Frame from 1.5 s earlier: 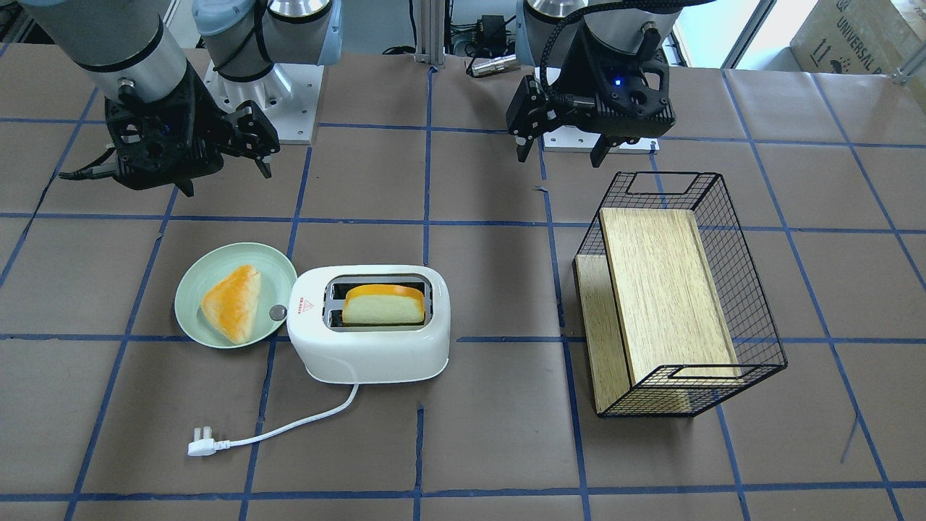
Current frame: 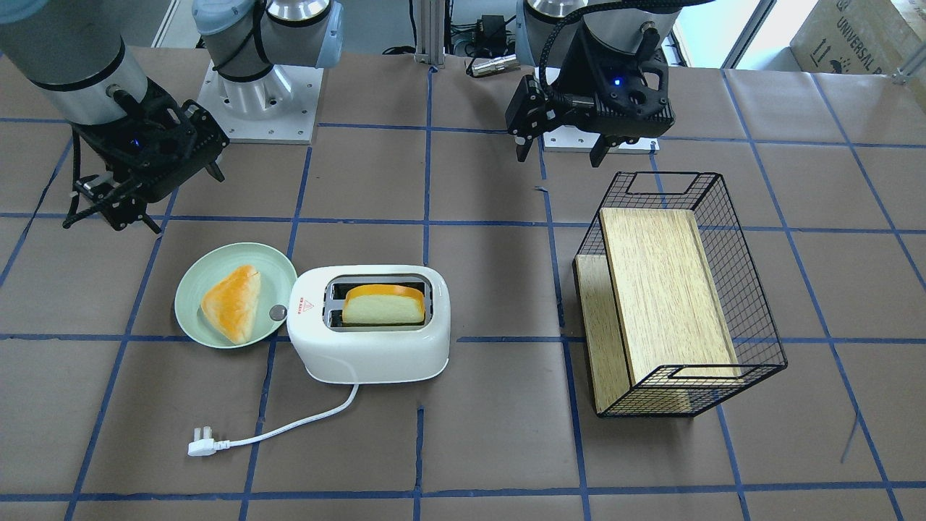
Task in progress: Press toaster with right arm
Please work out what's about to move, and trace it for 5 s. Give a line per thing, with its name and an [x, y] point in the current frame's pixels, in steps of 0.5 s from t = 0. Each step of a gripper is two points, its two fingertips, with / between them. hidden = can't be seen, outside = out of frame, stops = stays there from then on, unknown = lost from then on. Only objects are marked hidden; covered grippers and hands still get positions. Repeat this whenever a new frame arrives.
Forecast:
robot's right gripper: [230, 165]/[178, 209] [230, 213]/[193, 263] [254, 282]/[245, 299] [274, 295]/[273, 297] [278, 289]/[278, 290] [281, 287]/[281, 287] [280, 287]/[280, 287] [282, 289]/[282, 289] stops

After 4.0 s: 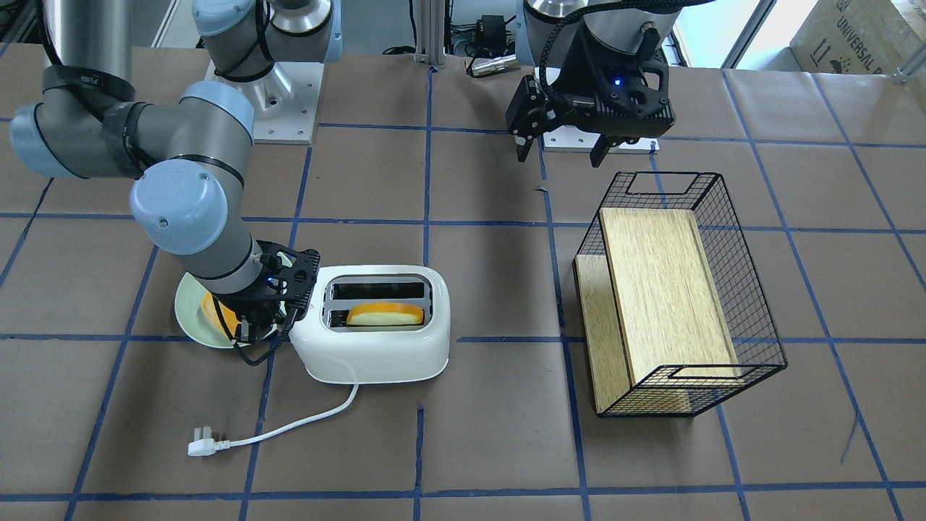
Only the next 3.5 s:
robot's right gripper: [283, 293]/[283, 293] [283, 295]/[283, 295] [285, 294]/[285, 295] [277, 296]/[275, 301] [265, 246]/[224, 279] [249, 172]/[178, 186] [248, 145]/[176, 150] [255, 148]/[186, 152]

